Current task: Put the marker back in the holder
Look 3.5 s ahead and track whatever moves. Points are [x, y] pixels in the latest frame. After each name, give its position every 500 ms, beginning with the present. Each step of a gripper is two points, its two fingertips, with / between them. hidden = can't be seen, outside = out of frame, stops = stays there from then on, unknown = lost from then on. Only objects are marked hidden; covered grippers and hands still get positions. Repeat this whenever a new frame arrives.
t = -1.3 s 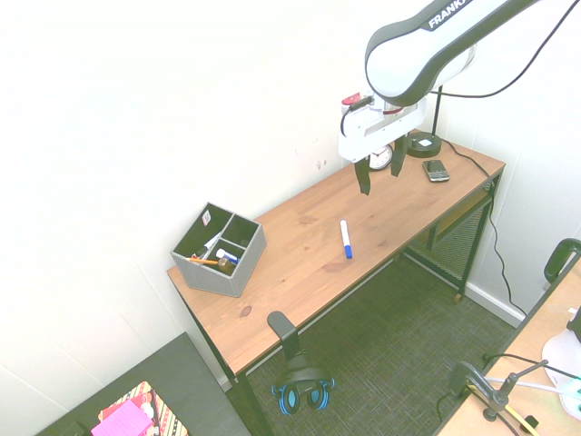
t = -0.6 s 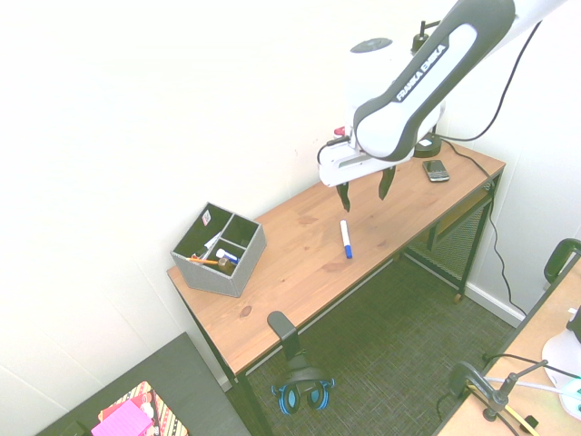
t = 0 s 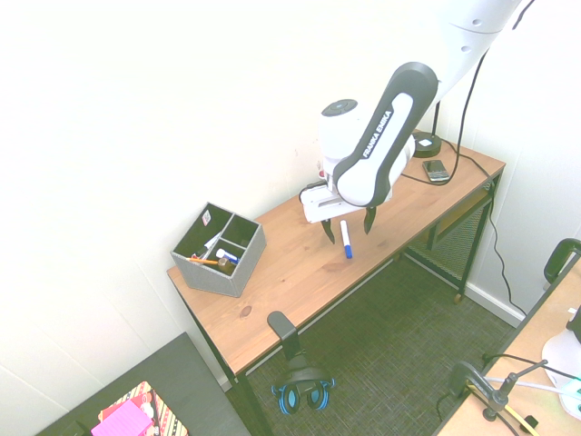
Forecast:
white marker with blue cap: [346, 239] [345, 240] [343, 241] [334, 239] [291, 224] [253, 219] [240, 235] [239, 244]
robot gripper: [333, 243]/[367, 234] [335, 245]/[359, 238] [338, 246]/[352, 241] [331, 243]/[337, 241] [287, 225]/[294, 226] [248, 218]/[257, 221] [236, 233]/[245, 236] [233, 236]/[248, 241]

